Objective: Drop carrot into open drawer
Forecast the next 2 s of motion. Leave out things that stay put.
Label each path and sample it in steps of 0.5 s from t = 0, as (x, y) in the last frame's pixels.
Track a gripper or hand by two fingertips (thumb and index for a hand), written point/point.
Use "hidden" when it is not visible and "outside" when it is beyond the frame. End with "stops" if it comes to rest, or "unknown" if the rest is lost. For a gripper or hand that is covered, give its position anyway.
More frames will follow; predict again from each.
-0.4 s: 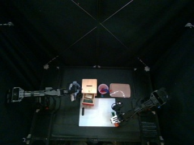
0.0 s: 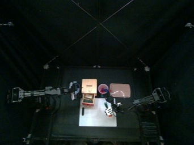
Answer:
orange toy carrot with green top: (108, 110) (99, 100) (89, 97) stops
left robot hand: (76, 97)/(73, 100) (76, 94)/(73, 96) (76, 94)/(72, 96) (74, 93)/(71, 95) (72, 93)/(69, 95)
right robot hand: (108, 109)/(105, 112) (99, 99)/(96, 103) (90, 96)/(88, 99) stops
robot's left gripper: (83, 88)/(84, 95) (81, 84)/(83, 90) (80, 83)/(82, 90) (79, 82)/(81, 89) (78, 82)/(80, 88)
robot's right gripper: (106, 112)/(110, 110) (97, 102)/(100, 99) (87, 99)/(90, 95) stops

